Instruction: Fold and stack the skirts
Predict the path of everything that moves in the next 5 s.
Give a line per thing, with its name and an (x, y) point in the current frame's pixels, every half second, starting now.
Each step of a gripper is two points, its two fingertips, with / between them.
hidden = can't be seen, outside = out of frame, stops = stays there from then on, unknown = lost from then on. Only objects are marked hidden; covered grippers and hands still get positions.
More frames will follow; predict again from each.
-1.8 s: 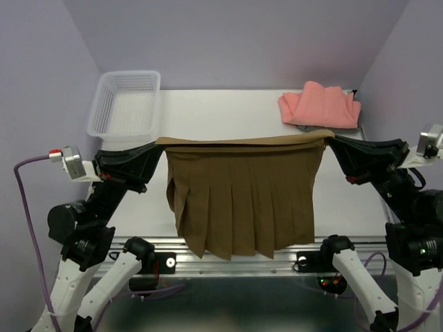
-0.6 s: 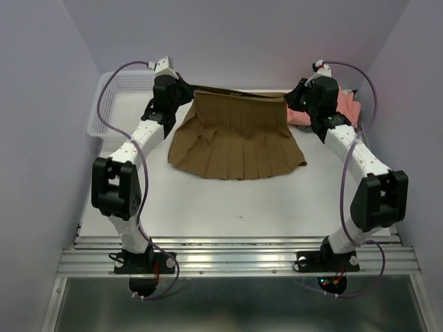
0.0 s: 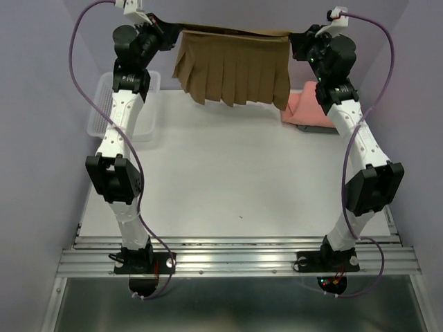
brown pleated skirt: (234, 66) (231, 116) (236, 138) (240, 152) (242, 158) (242, 158) (240, 164) (239, 169) (236, 171) stops
robot's left gripper: (178, 26)/(178, 26) (188, 141)/(188, 141) (200, 174)/(200, 174) (200, 206)/(208, 203) (196, 174)/(214, 169) (216, 175)/(235, 174) (215, 201)/(232, 200) (205, 194)/(225, 193) (215, 226)/(233, 227) (209, 230)/(227, 231) (206, 191)/(227, 190)
robot's right gripper: (295, 34)/(295, 34) (278, 147)/(278, 147) (289, 175)/(289, 175) (297, 186)/(306, 193) (290, 165)/(307, 177) (270, 176)/(287, 184) (271, 189)/(288, 198) (266, 166)/(282, 174) (264, 181)/(280, 190) (267, 179)/(284, 184) (245, 191)/(262, 188)

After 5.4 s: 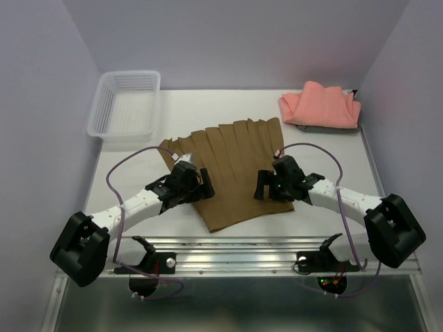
brown pleated skirt: (234, 172) (236, 169) (238, 168) (238, 168) (238, 168) (240, 166) (244, 162) (250, 160) (254, 159) stops
robot's left gripper: (194, 197)/(214, 192) (200, 199)/(219, 195) (170, 179)/(190, 168) (168, 171)/(184, 162) (176, 162)/(176, 162) (175, 150)/(175, 150) (204, 115)/(204, 115) (238, 102)/(238, 102) (263, 105)/(263, 105) (278, 113)/(278, 113) (283, 118)/(283, 118)
robot's right gripper: (255, 196)/(275, 197) (260, 191)/(282, 193) (220, 203)/(238, 187) (207, 231)/(219, 209) (214, 225)/(217, 220) (216, 217)/(216, 217) (229, 195)/(229, 195) (251, 185)/(251, 185) (263, 189)/(263, 189) (270, 195)/(270, 195) (280, 196)/(280, 196)

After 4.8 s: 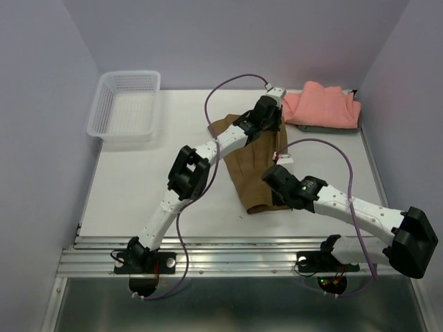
brown pleated skirt: (256, 158) (257, 156) (251, 158) (242, 168) (244, 169) (248, 169) (251, 165) (253, 165) stops
robot's left gripper: (280, 121)/(280, 121) (285, 117)/(285, 117) (269, 142)/(269, 142) (246, 135)/(246, 135) (254, 112)/(254, 112) (269, 111)/(269, 111) (288, 130)/(288, 130) (285, 137)/(285, 137) (276, 131)/(293, 139) (277, 120)/(296, 128) (238, 138)/(259, 144)
robot's right gripper: (277, 197)/(277, 197) (280, 194)/(280, 194) (264, 200)/(264, 200) (251, 207)/(251, 207) (255, 200)/(255, 200) (262, 197)/(262, 197) (270, 203)/(270, 203) (276, 208)/(276, 208) (276, 207)/(278, 207) (273, 202)/(297, 205) (264, 177)/(288, 180)

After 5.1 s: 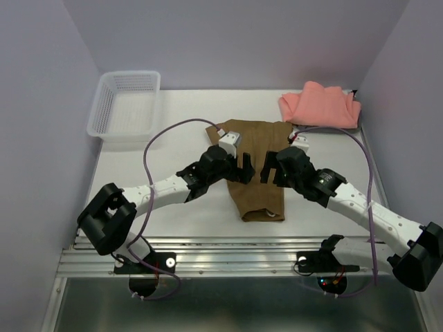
robot's left gripper: (236, 164)/(255, 171) (250, 197)/(261, 206) (246, 206)/(258, 214) (246, 192)/(259, 204) (249, 214)/(262, 225) stops
robot's right gripper: (261, 172)/(285, 175) (251, 194)/(271, 195) (254, 206)/(272, 210) (256, 165)/(277, 170) (279, 142)/(299, 150) (281, 139)/(300, 144) (285, 136)/(296, 140) (284, 138)/(284, 138) (280, 126)/(280, 126) (271, 122)/(271, 122) (270, 131)/(275, 132)

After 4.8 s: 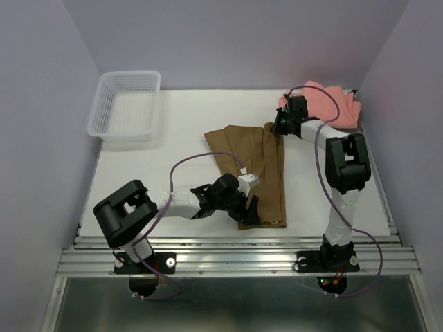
brown pleated skirt: (253, 172) (253, 172) (253, 172) (252, 172) (251, 172) (251, 172) (250, 170) (246, 164) (240, 166) (239, 173) (239, 175)
robot's left gripper: (249, 215)/(260, 223) (249, 215)/(260, 223) (249, 215)/(260, 223) (249, 215)/(260, 223) (243, 199)/(260, 209) (223, 151)/(245, 155) (232, 131)/(251, 135) (217, 143)/(235, 144) (204, 165)/(222, 162) (214, 192)/(234, 190) (209, 172)/(230, 168)
robot's right gripper: (270, 130)/(270, 130) (266, 127)/(279, 129) (255, 126)/(271, 128) (245, 133)/(261, 136) (251, 121)/(267, 122) (263, 170)/(279, 173) (256, 203)/(273, 206) (254, 189)/(274, 187) (262, 170)/(280, 168) (258, 141)/(275, 134) (285, 141)/(305, 142)

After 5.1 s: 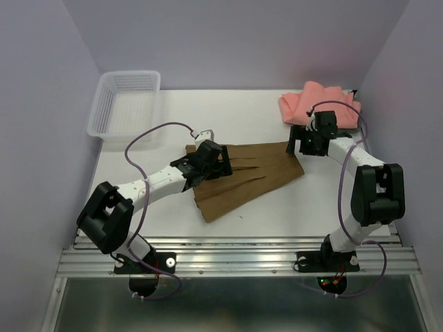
brown pleated skirt: (239, 175) (238, 175) (237, 175) (248, 172) (261, 167) (254, 170) (251, 172) stops
robot's left gripper: (209, 172)/(230, 169) (218, 164)/(239, 163) (223, 167)/(243, 166) (223, 170)/(243, 169) (225, 170)/(245, 170) (226, 172)/(246, 172) (229, 172)/(248, 171) (228, 172)/(247, 171) (218, 178)/(238, 176) (205, 181)/(226, 178) (205, 178)/(226, 175)
robot's right gripper: (285, 151)/(305, 152) (285, 163)/(303, 165) (283, 166)/(288, 166) (296, 161)/(299, 161) (303, 140)/(306, 140) (278, 140)/(281, 139) (253, 150)/(255, 149) (244, 162)/(247, 161) (240, 167)/(242, 166) (223, 172)/(241, 167) (221, 154)/(241, 148)

